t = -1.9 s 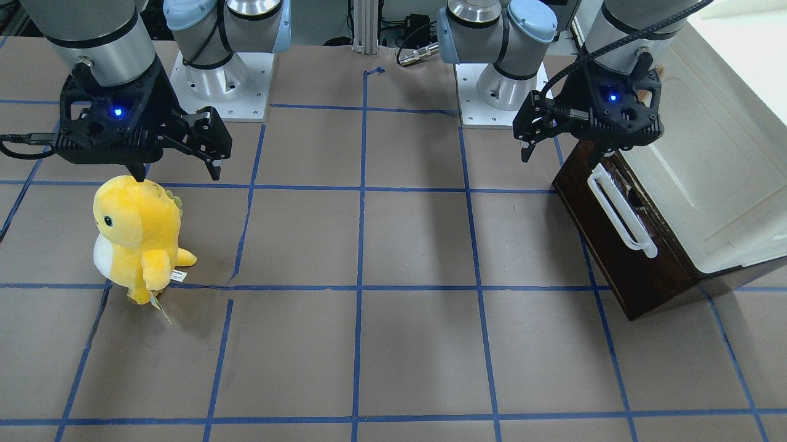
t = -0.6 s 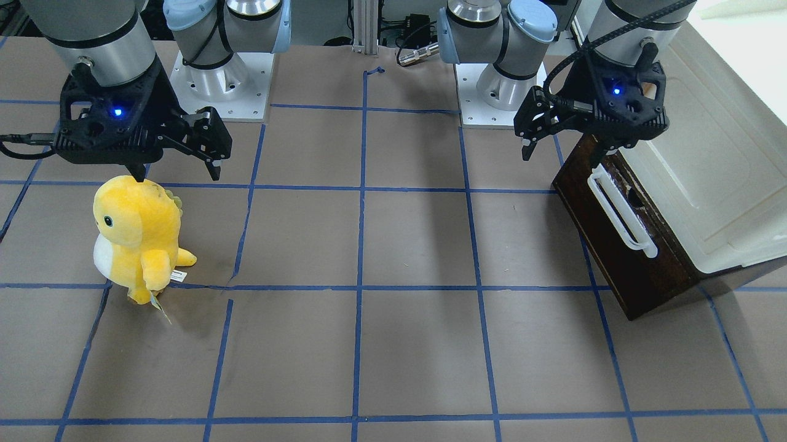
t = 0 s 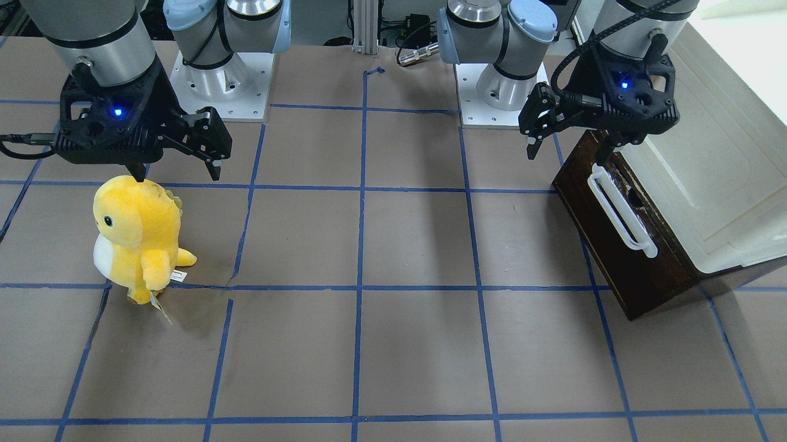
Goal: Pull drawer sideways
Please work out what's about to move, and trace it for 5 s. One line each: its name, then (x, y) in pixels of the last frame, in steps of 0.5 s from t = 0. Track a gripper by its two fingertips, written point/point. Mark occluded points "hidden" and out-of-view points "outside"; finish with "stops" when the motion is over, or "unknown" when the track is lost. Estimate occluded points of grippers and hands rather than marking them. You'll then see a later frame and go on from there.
robot's left gripper: (594, 162)/(532, 157) (592, 179)/(532, 179) (604, 199)/(547, 208) (604, 222)/(551, 241) (616, 232)/(567, 252) (619, 232)/(574, 251) (625, 228)/(585, 246) (624, 223)/(587, 242) (624, 217)/(589, 238) stops

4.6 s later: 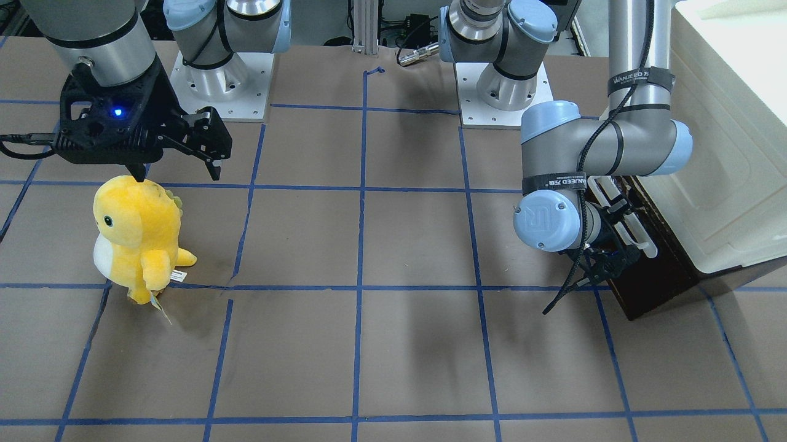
robot's left gripper: (619, 215)/(589, 235) (618, 216)/(591, 234) (619, 215)/(592, 232) (618, 212)/(591, 229) (620, 210)/(594, 227) (617, 213)/(599, 226) (616, 214)/(605, 221) stops

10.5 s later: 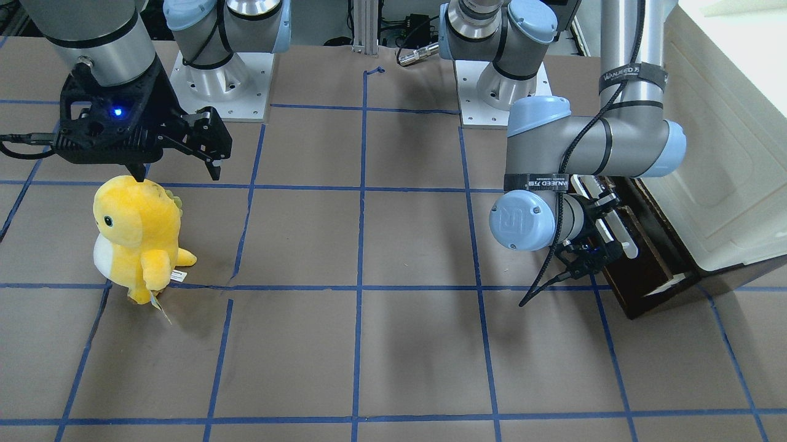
dark wooden drawer with white handle: (657, 210) (657, 210) (653, 212) (648, 214) (644, 216) (638, 218) (631, 221) (625, 223) (619, 225) stops
robot's left gripper: (601, 211)/(594, 216) (602, 211)/(595, 215) (600, 213)/(593, 217) (591, 217)/(584, 222) (586, 219)/(579, 224) (580, 223)/(573, 227) (574, 226)/(567, 231) (568, 229)/(561, 234) (560, 232)/(553, 236) (559, 233)/(552, 238) (567, 229)/(546, 243)

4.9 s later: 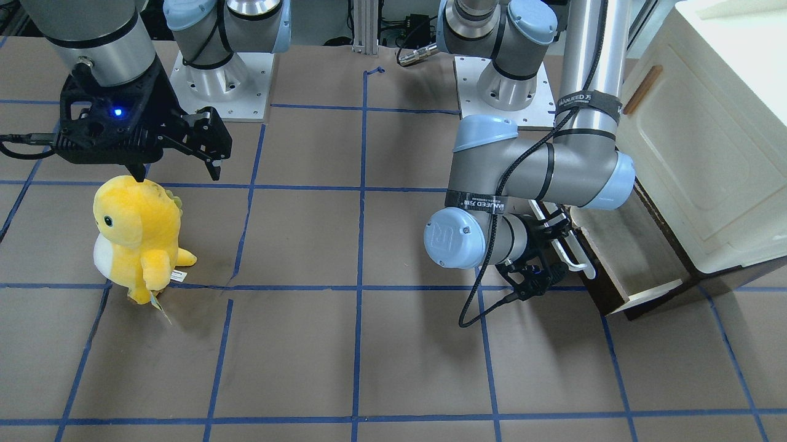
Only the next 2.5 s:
robot's left gripper: (562, 232)/(550, 240) (572, 221)/(529, 247) (563, 201)/(511, 224) (571, 173)/(509, 187) (592, 146)/(529, 149) (588, 140)/(527, 139)

